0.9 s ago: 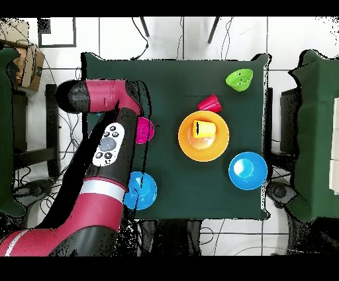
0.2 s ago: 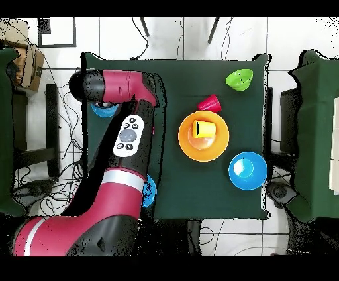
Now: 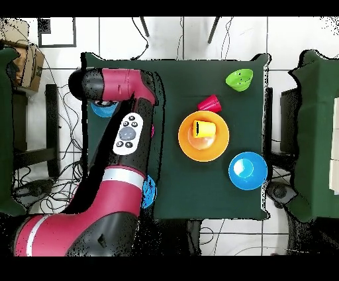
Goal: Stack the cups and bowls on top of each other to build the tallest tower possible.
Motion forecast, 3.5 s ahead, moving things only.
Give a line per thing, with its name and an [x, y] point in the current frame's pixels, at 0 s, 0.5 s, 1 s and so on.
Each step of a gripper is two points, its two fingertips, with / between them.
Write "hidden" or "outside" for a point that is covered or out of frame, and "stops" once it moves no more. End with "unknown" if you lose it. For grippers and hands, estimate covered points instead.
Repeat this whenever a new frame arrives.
gripper: [124, 87]/[132, 93] [120, 86]/[129, 92] [117, 85]/[126, 90] [110, 83]/[119, 87] [104, 86]/[113, 90] [110, 93]/[118, 98] [115, 90]/[123, 97] [113, 90]/[122, 96]

